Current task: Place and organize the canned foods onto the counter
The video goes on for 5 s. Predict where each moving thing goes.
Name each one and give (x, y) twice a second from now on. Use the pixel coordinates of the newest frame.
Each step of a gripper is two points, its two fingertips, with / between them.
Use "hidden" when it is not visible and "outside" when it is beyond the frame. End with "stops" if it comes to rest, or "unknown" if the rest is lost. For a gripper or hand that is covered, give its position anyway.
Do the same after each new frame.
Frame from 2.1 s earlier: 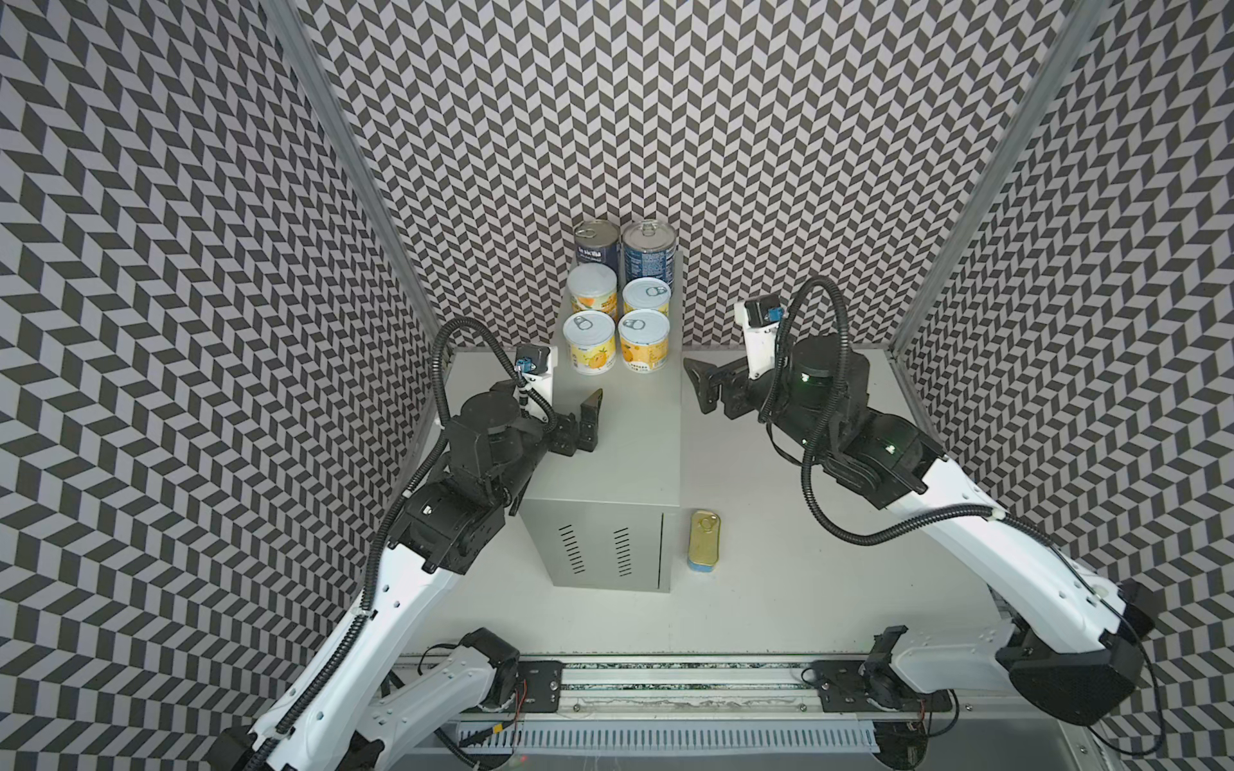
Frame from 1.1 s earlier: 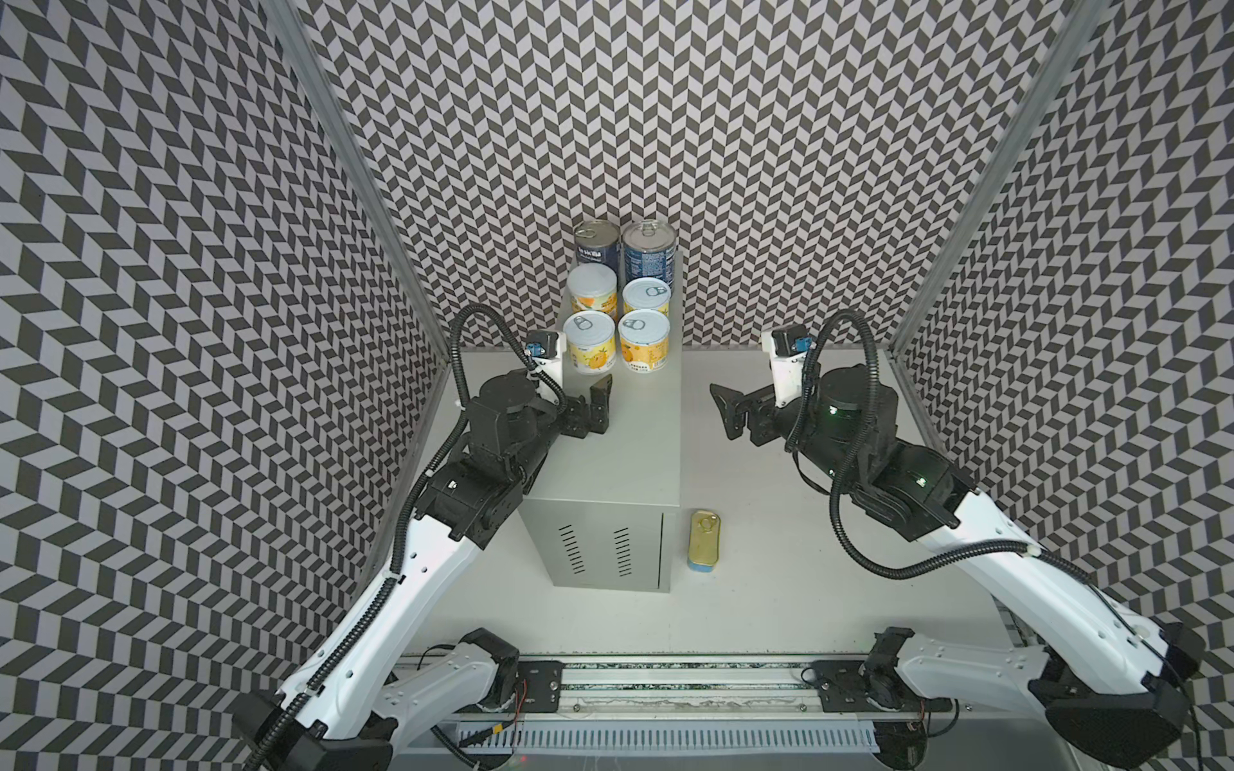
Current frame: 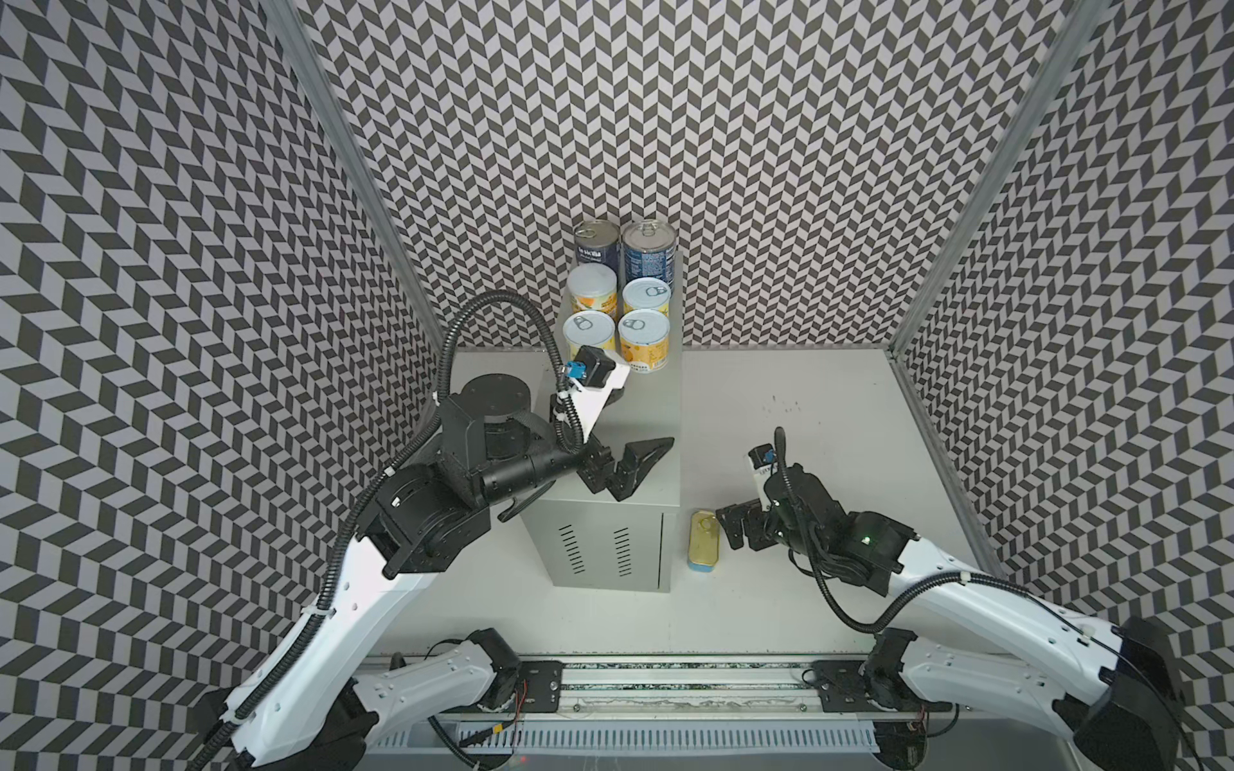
blue rectangular Spam tin with gold lid: (704, 540) (704, 540) (704, 538) (712, 524) (720, 511) (729, 489) (741, 415) (717, 388) (636, 416) (625, 423) (620, 427)
robot's left gripper: (627, 394)/(671, 441) (681, 444)/(718, 508) (707, 469)/(741, 541) (706, 472)/(739, 544) (698, 464)/(734, 534) (674, 446)/(716, 512) (553, 361)/(619, 391) (510, 351)/(579, 374) (523, 363)/(588, 394) (525, 377)/(589, 408) (554, 380)/(612, 411)
robot's right gripper: (718, 514)/(765, 499) (691, 551)/(735, 538) (684, 554)/(724, 545) (699, 550)/(736, 544) (705, 550)/(732, 543) (725, 503)/(751, 496) (749, 414)/(779, 404) (709, 415)/(731, 391) (636, 445)/(652, 412) (613, 449)/(628, 410) (639, 455)/(672, 401)

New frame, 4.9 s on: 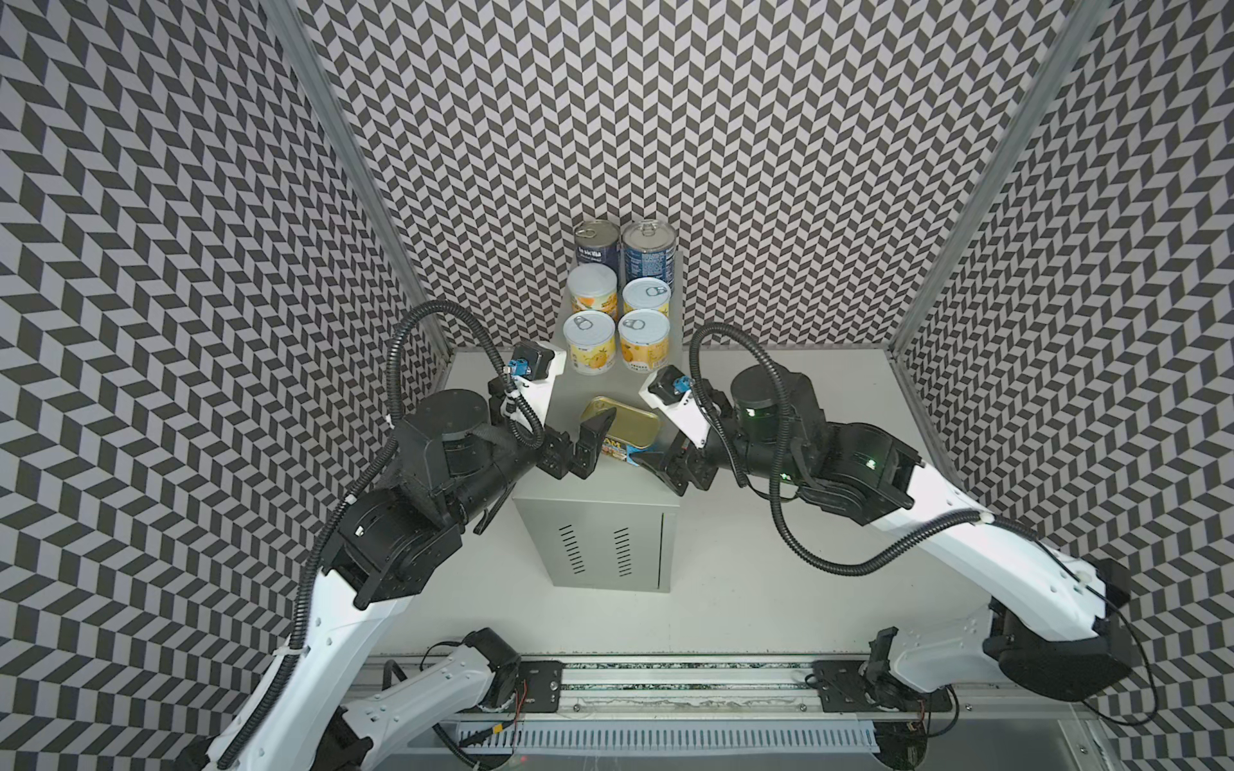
blue rectangular Spam tin with gold lid: (621, 428) (612, 422) (603, 416) (594, 411) (594, 411) (591, 409) (587, 405) (582, 398) (580, 391) stops
robot's left gripper: (554, 379)/(613, 410) (543, 375)/(602, 397) (522, 373)/(584, 388) (503, 368)/(566, 375) (508, 371)/(571, 381) (509, 381)/(571, 395) (506, 385)/(568, 396) (509, 375)/(571, 385) (505, 369)/(568, 374) (513, 361)/(575, 365) (513, 360)/(575, 364)
robot's right gripper: (632, 456)/(662, 403) (655, 438)/(700, 392) (629, 427)/(677, 389) (643, 413)/(691, 376) (653, 418)/(695, 380) (636, 428)/(659, 400) (606, 434)/(624, 412) (600, 421)/(617, 404) (597, 416)/(613, 401) stops

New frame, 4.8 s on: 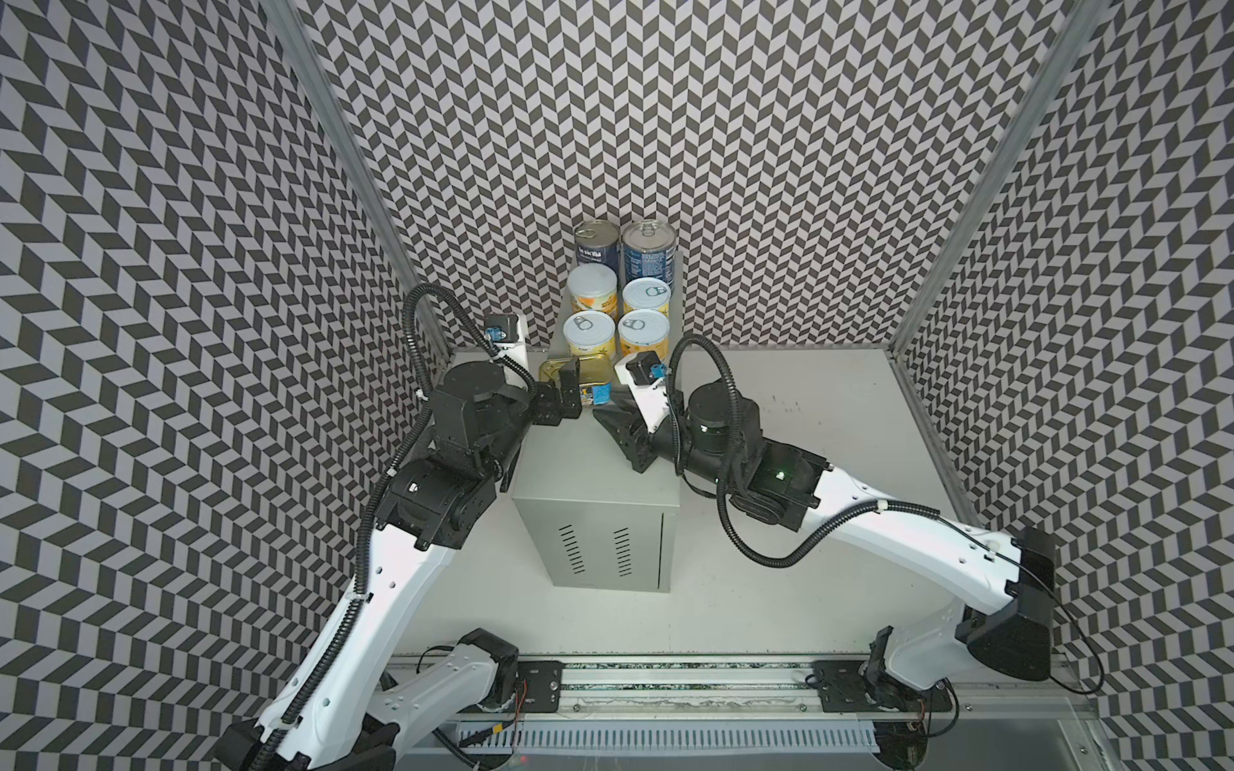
robot's left gripper: (514, 358)/(575, 362) (503, 374)/(566, 381) (493, 392)/(557, 401) (498, 399)/(559, 405) (499, 395)/(560, 399) (502, 390)/(563, 395) (498, 392)/(559, 395) (466, 387)/(532, 383) (455, 369)/(520, 361) (442, 351)/(507, 340) (459, 346)/(521, 336)
robot's right gripper: (593, 413)/(609, 399) (595, 415)/(613, 399) (596, 419)/(618, 398) (596, 420)/(618, 398) (602, 420)/(625, 399) (607, 421)/(630, 399) (611, 421)/(635, 400) (607, 415)/(633, 395) (607, 410)/(634, 392) (598, 411)/(625, 395) (610, 415)/(632, 402)

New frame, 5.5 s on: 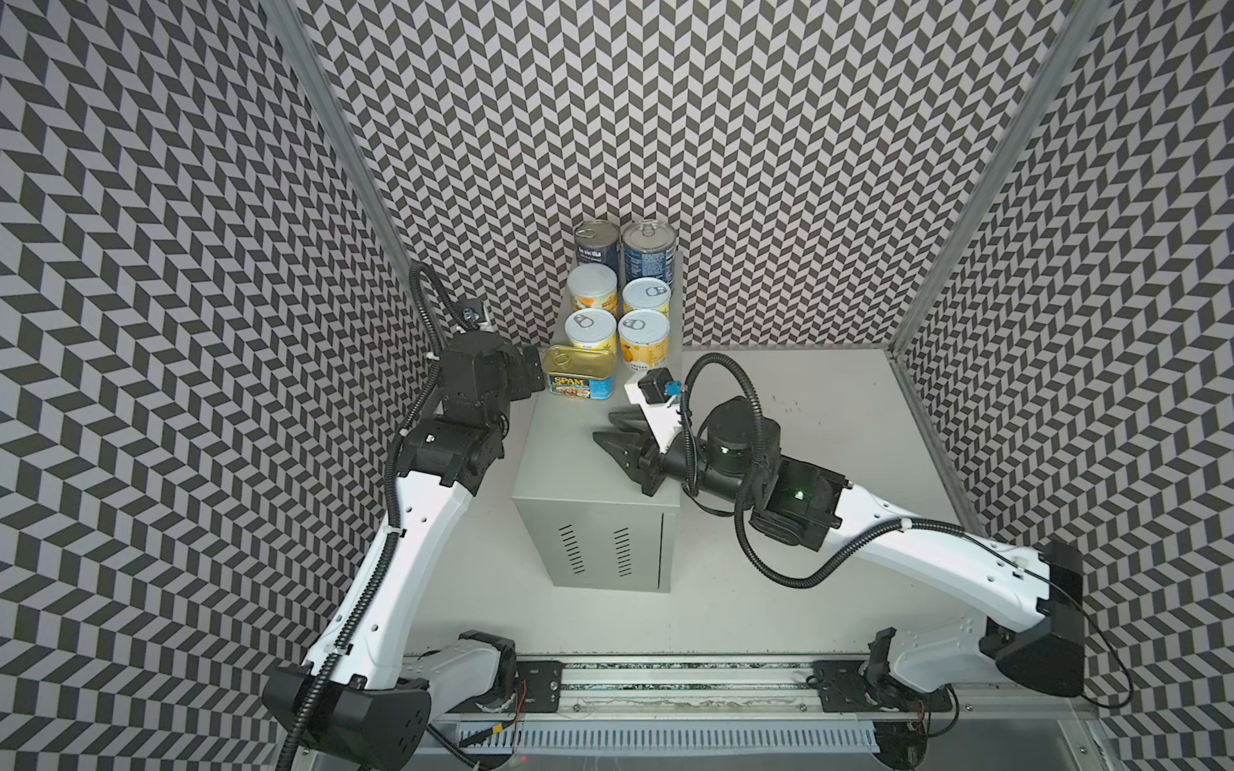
robot's left gripper: (463, 358)/(523, 349) (462, 358)/(523, 348) (466, 359)/(526, 350) (467, 359)/(527, 350) (467, 359)/(527, 350) (467, 360)/(527, 352) (467, 361)/(527, 353) (459, 354)/(520, 344) (436, 335)/(504, 324) (431, 335)/(489, 324) (468, 430)/(517, 420)
robot's right gripper: (593, 437)/(607, 422) (587, 419)/(601, 405) (589, 408)/(604, 395) (590, 404)/(606, 391) (591, 401)/(607, 388) (591, 401)/(607, 388) (590, 400)/(607, 387) (619, 427)/(649, 398) (689, 422)/(740, 402) (807, 393)/(864, 398) (808, 424)/(856, 430)

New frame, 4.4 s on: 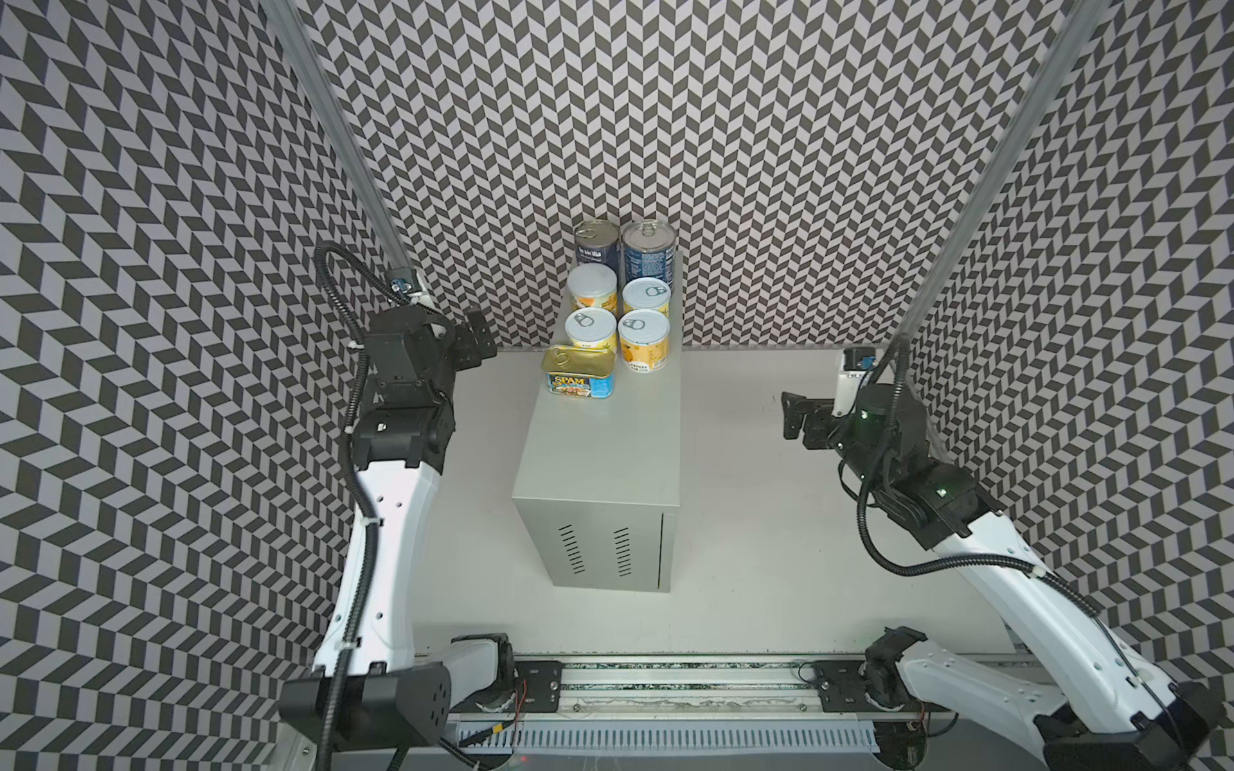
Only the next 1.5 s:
robot's left gripper: (418, 324)/(480, 312) (464, 417)/(513, 407) (480, 456)/(527, 447) (493, 446)/(540, 443)
robot's right gripper: (786, 395)/(843, 395) (812, 419)/(862, 426) (803, 430)/(851, 433) (815, 442)/(864, 447)

